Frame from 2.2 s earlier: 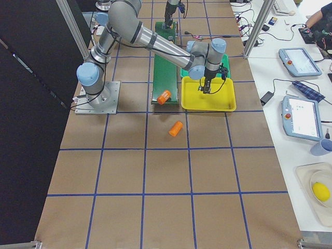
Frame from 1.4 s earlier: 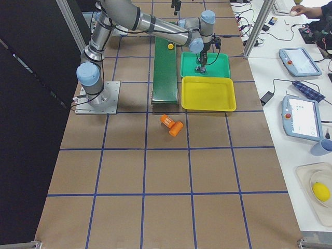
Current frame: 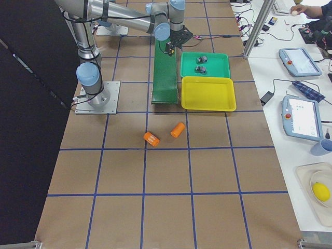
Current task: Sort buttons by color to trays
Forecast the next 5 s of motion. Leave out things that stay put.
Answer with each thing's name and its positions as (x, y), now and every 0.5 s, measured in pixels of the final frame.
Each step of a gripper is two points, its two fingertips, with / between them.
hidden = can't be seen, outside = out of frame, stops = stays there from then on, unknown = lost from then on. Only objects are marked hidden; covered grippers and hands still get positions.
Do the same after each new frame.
yellow push button: (170, 49) (170, 51) (170, 53) (170, 54) (170, 55) (174, 56) (178, 57) (183, 61) (188, 74) (194, 88) (199, 98)
robot's left gripper: outside/(174, 5) outside/(177, 0) outside outside outside outside stops
robot's right gripper: (179, 49)/(170, 56) (177, 48)/(168, 54) (176, 48)/(166, 53) (176, 50)/(165, 54) (177, 52)/(167, 56) (176, 55)/(165, 58) (174, 55)/(170, 57) (185, 60)/(182, 64) (199, 81)/(197, 85) (201, 90)/(199, 96) (198, 76)/(196, 86)

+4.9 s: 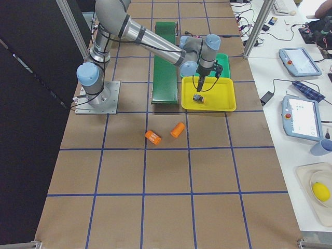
yellow push button: hidden hidden (167, 51) (166, 52) (165, 53) (166, 54) (167, 54) (182, 63) (202, 75) (204, 78) (206, 82)
robot's right gripper: (200, 82)/(197, 92) (185, 55)/(185, 65) (173, 44)/(174, 53) (166, 51)/(168, 60) (166, 51)/(167, 60) (165, 52)/(166, 61) (166, 56)/(166, 59) (181, 57)/(181, 60) (202, 80)/(202, 83) (205, 80)/(203, 87) (189, 54)/(186, 64)

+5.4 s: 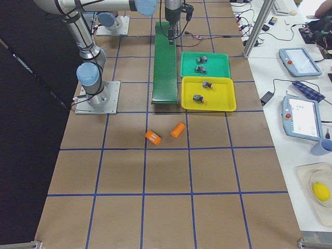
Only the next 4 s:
robot's right gripper: (174, 35)/(171, 45) (168, 38)/(167, 48) (164, 37)/(162, 47) (164, 36)/(162, 46) (164, 36)/(162, 46) (164, 36)/(162, 46) (164, 37)/(162, 46) (162, 39)/(160, 48) (160, 42)/(158, 52)

